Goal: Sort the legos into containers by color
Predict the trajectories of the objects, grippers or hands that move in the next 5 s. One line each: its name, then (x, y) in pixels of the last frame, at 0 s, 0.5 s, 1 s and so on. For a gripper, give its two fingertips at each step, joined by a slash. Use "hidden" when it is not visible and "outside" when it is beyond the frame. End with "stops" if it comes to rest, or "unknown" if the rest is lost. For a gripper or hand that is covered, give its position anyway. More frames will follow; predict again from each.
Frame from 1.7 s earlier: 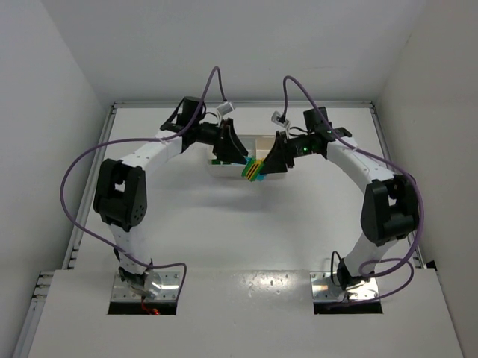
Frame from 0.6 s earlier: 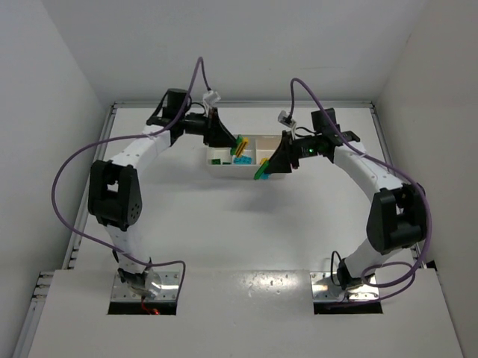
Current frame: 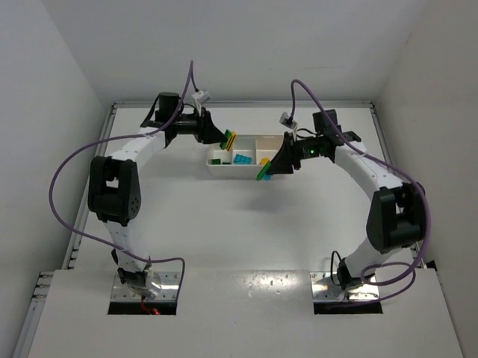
green lego brick: (226, 139) (221, 149) (219, 157) (222, 159) (224, 159) (216, 141) (209, 130) (215, 139) (222, 138) (223, 156) hidden
yellow lego with black stripes: (231, 141) (226, 151) (225, 160) (227, 162) (228, 162) (250, 171) (275, 173) (283, 158) (281, 145) (276, 139) (276, 151)
flat green lego plate: (264, 171) (268, 200) (274, 223) stops
small blue lego brick: (267, 176) (271, 204) (276, 227) stops
robot's left gripper: (224, 136)/(227, 139) (219, 144)/(221, 148) (219, 154)/(220, 158) (224, 156)/(224, 159) (225, 155)/(225, 158) (216, 140)/(218, 144) (206, 128)/(212, 131) (213, 135)/(218, 139) (220, 135)/(225, 139) (218, 135)/(230, 147) (231, 134)/(241, 152)
robot's right gripper: (266, 171)/(267, 167) (263, 198)/(263, 193) (249, 182)/(247, 168) (234, 161)/(232, 150) (228, 159)/(227, 156) (241, 168)/(240, 164) (275, 173)/(277, 169) (284, 155)/(288, 151) (281, 144)/(286, 141) (276, 138)/(280, 135) (274, 152)/(284, 142)

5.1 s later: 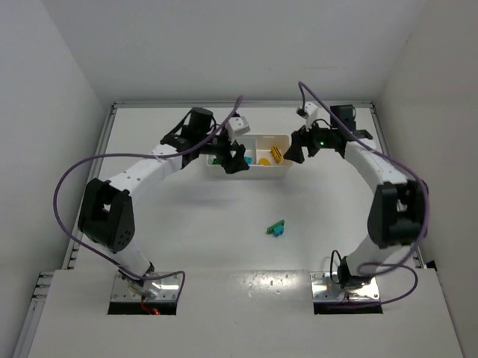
robot's left gripper: (241, 150)/(249, 167) (257, 214)/(259, 226) (264, 227)/(266, 236) (273, 227)/(275, 235) (276, 227)/(277, 231) (279, 229)/(279, 229) (275, 222)/(277, 231) (273, 224)/(276, 234) (269, 226)/(272, 237) (268, 229)/(272, 242) (266, 232)/(270, 242)
robot's right gripper: (284, 156)/(296, 145) (327, 174)/(348, 165) (336, 179)/(359, 171) (337, 185)/(361, 177) (338, 187)/(361, 178) (337, 188)/(360, 179) (332, 189)/(354, 180) (332, 189)/(354, 181) stops

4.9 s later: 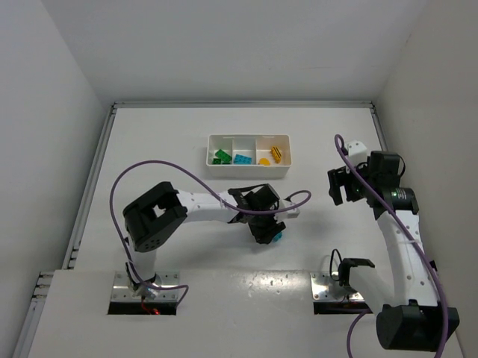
flat green lego plate: (274, 233) (277, 231) (273, 214) (270, 159) (273, 157) (274, 156) (274, 155) hidden hidden hidden hidden
small blue lego brick: (277, 236) (279, 234) (274, 217) (272, 163) (275, 162) (276, 161) (275, 162) (272, 161) (260, 137) (244, 139) (242, 149)
robot's left gripper: (265, 232)/(270, 242) (270, 233)/(272, 238) (266, 227)/(268, 230) (264, 167)/(267, 170) (267, 166)/(270, 168) (269, 165)/(271, 167) (268, 163)/(271, 166) (247, 147)/(250, 149) (215, 139)/(218, 141) (203, 145)/(224, 153) (192, 125)/(216, 131)
robot's right gripper: (330, 192)/(352, 183) (330, 192)/(352, 184) (322, 195)/(344, 186) (295, 168)/(305, 166) (282, 149)/(285, 152) (275, 155)/(278, 158) (276, 158)/(277, 159) (276, 164)/(276, 165) (266, 139)/(268, 139) (244, 134)/(248, 134) (237, 149)/(246, 145)

